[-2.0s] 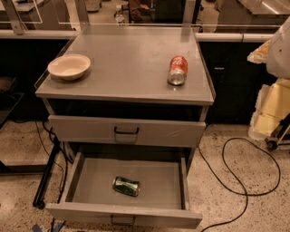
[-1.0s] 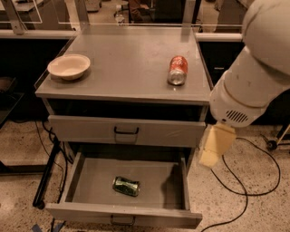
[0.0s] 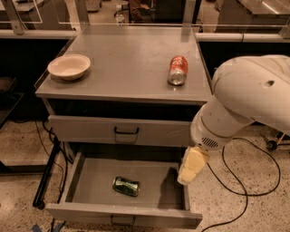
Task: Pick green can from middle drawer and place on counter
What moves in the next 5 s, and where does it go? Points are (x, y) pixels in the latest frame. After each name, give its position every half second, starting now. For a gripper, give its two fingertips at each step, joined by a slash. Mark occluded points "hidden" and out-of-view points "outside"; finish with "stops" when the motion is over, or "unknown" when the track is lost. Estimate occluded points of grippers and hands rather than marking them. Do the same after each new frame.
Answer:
robot gripper: (182, 183)/(195, 130) (179, 187)/(192, 135) (170, 198)/(182, 149) (165, 199)/(178, 152) (162, 202)/(176, 156) (157, 204)/(173, 161) (153, 204)/(169, 162) (146, 200)/(162, 160) (140, 195)/(156, 157) (138, 197)/(154, 159) (130, 199)/(146, 162)

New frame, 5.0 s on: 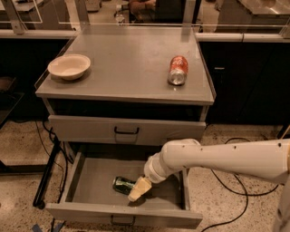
green can: (126, 186) (126, 186) (126, 186) (126, 186) (126, 186) (126, 186) (126, 186) (126, 186) (126, 186) (128, 179) (128, 175)
robot gripper: (130, 199)/(146, 162) (130, 197)/(146, 160) (130, 194)/(146, 159) (128, 195)/(144, 161) (123, 198)/(139, 165) (122, 197)/(138, 164) (122, 196)/(138, 164) (124, 198)/(140, 166) (125, 198)/(140, 167) (130, 188)/(138, 175) (133, 183)/(138, 177)

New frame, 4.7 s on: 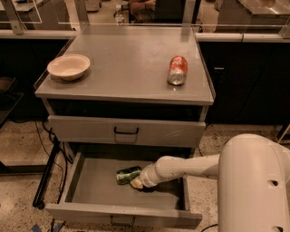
robot gripper: (132, 184)/(138, 176) (133, 183)/(138, 177) (133, 182)/(138, 177) (133, 183)/(138, 177) (132, 184)/(139, 176) (126, 196)/(140, 170) (123, 200)/(140, 168) (123, 198)/(140, 167) (123, 196)/(139, 164) (124, 192)/(139, 159) (126, 187)/(140, 155)

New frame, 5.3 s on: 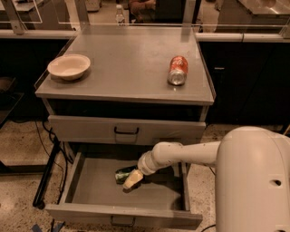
robot gripper: (125, 187)/(140, 155) (123, 191)/(140, 155) (122, 196)/(139, 157) (122, 194)/(138, 156) (122, 193)/(138, 156) (122, 192)/(137, 156) (121, 193)/(135, 158) (122, 187)/(132, 164) (123, 184)/(130, 167) stops

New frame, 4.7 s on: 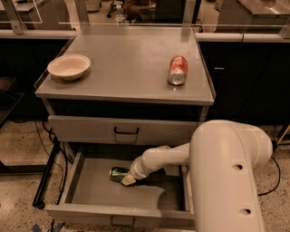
green can: (123, 175) (123, 175) (125, 174) (128, 174) (128, 173) (129, 172) (133, 170) (132, 166) (135, 158) (131, 150) (128, 142)
robot gripper: (123, 183)/(130, 168) (123, 183)/(130, 167) (126, 183)/(133, 165) (129, 183)/(137, 164) (129, 183)/(137, 164) (130, 182)/(138, 163) (134, 181)/(141, 161) (132, 177)/(140, 157) (135, 169)/(144, 149) (131, 162)/(140, 140) (128, 154)/(137, 131)

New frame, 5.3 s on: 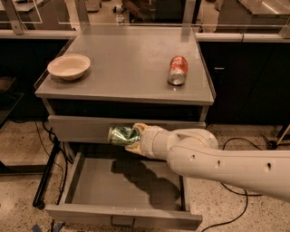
green can: (125, 136) (128, 125) (131, 113) (133, 102) (134, 94) (136, 78) (136, 73) (130, 65) (125, 65) (121, 70) (116, 74)
robot gripper: (126, 149)/(135, 126) (129, 138)/(138, 113) (133, 127)/(141, 101) (135, 117)/(144, 90) (135, 109)/(145, 81) (139, 93)/(148, 65) (139, 88)/(149, 60) (133, 78)/(142, 51) (128, 77)/(136, 51) (124, 82)/(131, 56) (120, 86)/(126, 61)

